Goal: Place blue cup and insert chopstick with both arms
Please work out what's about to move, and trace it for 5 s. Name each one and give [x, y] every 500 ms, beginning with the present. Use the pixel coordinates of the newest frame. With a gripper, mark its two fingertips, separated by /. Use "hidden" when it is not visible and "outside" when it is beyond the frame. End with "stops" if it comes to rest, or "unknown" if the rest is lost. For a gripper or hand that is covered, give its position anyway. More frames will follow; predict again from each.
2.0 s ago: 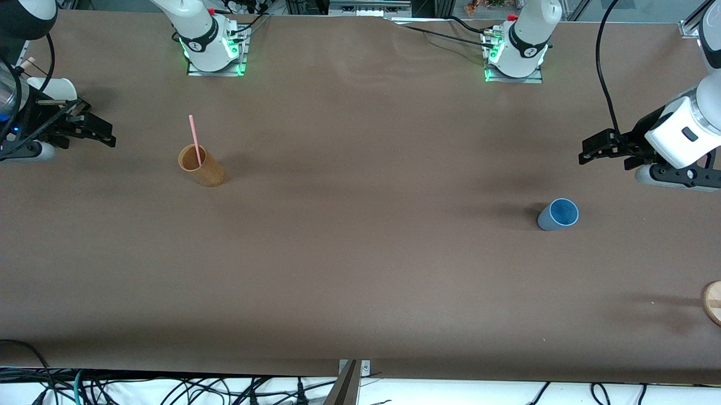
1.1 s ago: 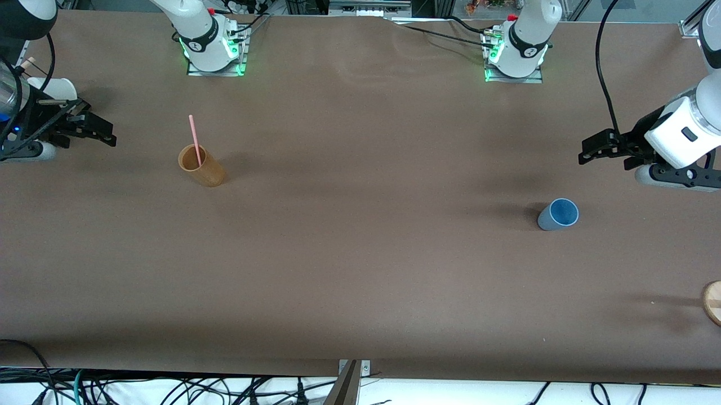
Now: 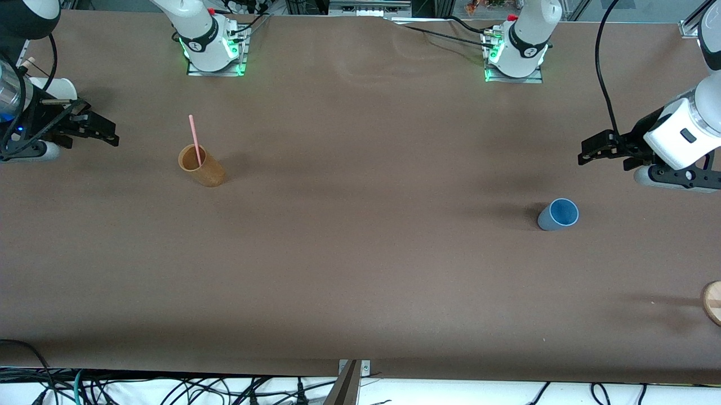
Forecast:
robot's left gripper: [581, 160]/[623, 166] [580, 161]/[622, 166] [579, 162]/[620, 167] [577, 163]/[619, 168] [585, 169]/[625, 172] [607, 191]/[644, 193] [583, 203]/[617, 207] [571, 205]/[603, 208] [564, 208]/[595, 211] [566, 213]/[581, 214] [574, 216]/[576, 216]
robot's right gripper: [73, 144]/[115, 142] [74, 144]/[116, 142] [74, 144]/[116, 142] [85, 140]/[127, 137] [85, 154]/[127, 153] [86, 152]/[127, 152] [89, 148]/[129, 147] [128, 140]/[164, 140] [169, 137]/[197, 139] [185, 138]/[201, 139] [196, 138]/[198, 138]

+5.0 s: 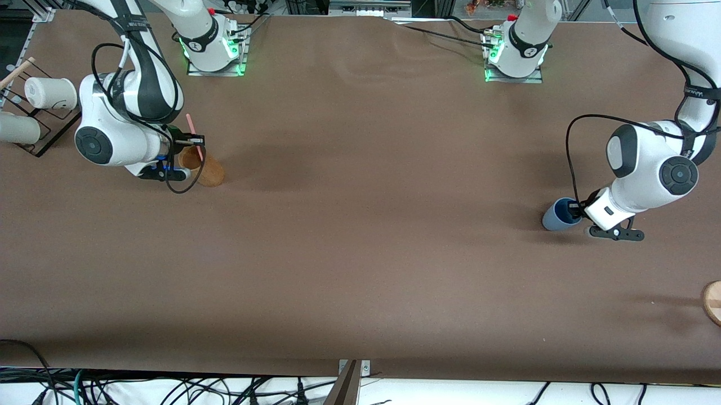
blue cup: [561, 215] [528, 218] [427, 204] hidden hidden hidden [335, 181] stops
pink chopstick: [197, 144] [192, 136] [172, 120] [147, 98] [157, 109] [158, 110] [162, 110] [227, 105] [282, 123] [319, 147] [327, 157]
robot's left gripper: [574, 216]/[576, 216] [541, 219]/[543, 219] [438, 200]/[440, 200] [366, 182]/[368, 182] [345, 179]/[347, 179] [334, 186]/[355, 185] [362, 193]/[400, 193] [493, 199]/[535, 201] [580, 177]/[624, 183] [590, 151]/[633, 156] [586, 149]/[629, 154]
robot's right gripper: [196, 138]/[198, 138] [190, 130]/[192, 130] [167, 107]/[170, 107] [141, 81]/[144, 81] [152, 95]/[155, 95] [156, 98]/[159, 97] [157, 97]/[160, 97] [210, 88]/[213, 87] [283, 109]/[285, 108] [316, 132]/[319, 132] [316, 153]/[328, 151]

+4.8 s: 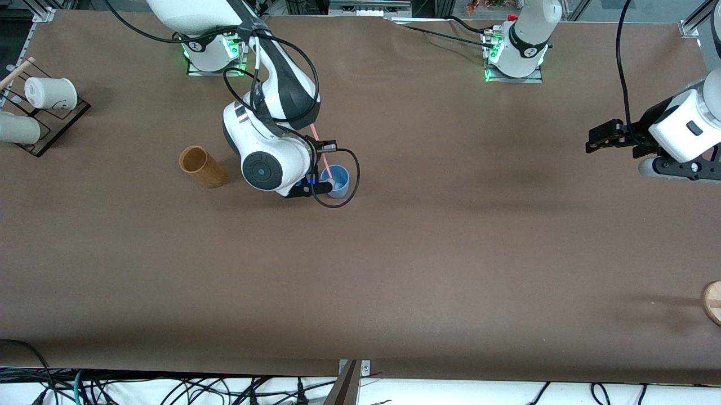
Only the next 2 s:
robot's right gripper: [318, 145]/[322, 144] [309, 158]/[336, 153] [243, 178]/[281, 175] [149, 185]/[191, 185] [121, 168]/[165, 166]

